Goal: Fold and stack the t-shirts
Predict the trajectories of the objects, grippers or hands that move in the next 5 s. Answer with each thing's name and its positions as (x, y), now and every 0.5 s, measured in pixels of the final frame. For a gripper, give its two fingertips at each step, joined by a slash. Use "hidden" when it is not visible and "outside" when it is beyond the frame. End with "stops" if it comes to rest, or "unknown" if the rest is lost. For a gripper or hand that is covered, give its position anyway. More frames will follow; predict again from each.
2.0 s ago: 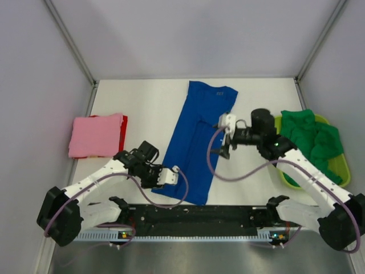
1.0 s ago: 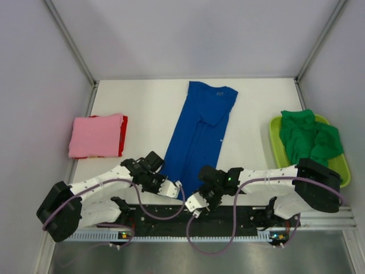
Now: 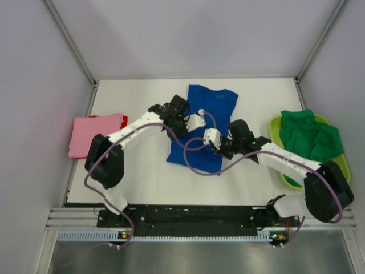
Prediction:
blue printed t-shirt: (204, 130) (205, 126) (206, 124) (206, 124) (206, 124) (206, 127) (208, 148) (205, 155) (207, 149) (210, 145) (211, 143)
robot's left gripper: (176, 136)/(176, 136) (179, 128)/(179, 128) (180, 119)/(181, 124) (174, 113)/(177, 122) (177, 147)/(176, 158) (176, 154)/(176, 154) (168, 171)/(168, 171) (173, 149)/(173, 149) (186, 123)/(186, 123) (191, 117)/(191, 117) (191, 112)/(194, 117)
robot's right gripper: (215, 153)/(215, 152) (219, 136)/(219, 135) (225, 133)/(228, 130) (222, 139)/(227, 126) (221, 168)/(220, 155) (219, 161)/(219, 160) (221, 179)/(221, 178) (228, 168)/(228, 167) (235, 146)/(235, 145) (238, 135)/(238, 135) (243, 138)/(251, 133)

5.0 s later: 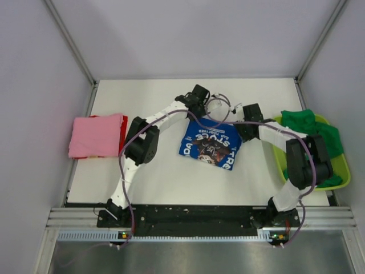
blue printed t-shirt: (211, 143) (211, 143) (211, 140) (212, 136) (212, 138) (212, 138) (212, 138) (213, 139) (171, 142) (137, 142) (106, 138)
robot's left gripper: (191, 111)/(194, 117) (187, 101)/(192, 109) (178, 124)/(183, 131) (180, 129)/(184, 135) (189, 147)/(191, 151) (181, 131)/(187, 138) (183, 132)/(192, 134) (192, 137)/(192, 137) (152, 134)/(152, 134) (119, 127)/(119, 127) (89, 121)/(89, 121)
robot's right gripper: (244, 137)/(251, 133) (244, 128)/(252, 126) (233, 134)/(234, 134) (233, 122)/(239, 123) (232, 149)/(233, 149) (233, 142)/(242, 143) (230, 132)/(244, 135) (233, 127)/(251, 130) (238, 132)/(258, 133) stops

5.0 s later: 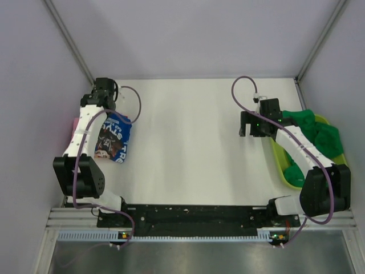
blue printed t-shirt: (106, 138) (95, 134) (92, 140) (90, 142) (90, 142) (92, 139) stops
robot's left gripper: (89, 121)/(89, 121) (74, 122)/(74, 122) (57, 135)/(77, 142) (101, 115)/(109, 119) (108, 120)/(114, 122) (116, 115)/(116, 115) (117, 118)/(126, 122) (114, 109)/(122, 113) (123, 126)/(123, 126) (113, 118)/(119, 120) (121, 145)/(137, 154)

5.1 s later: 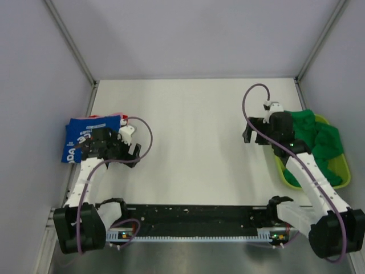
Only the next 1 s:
robot's right gripper: (244, 134)/(264, 134) (243, 145)/(262, 147) (242, 144)/(262, 145)

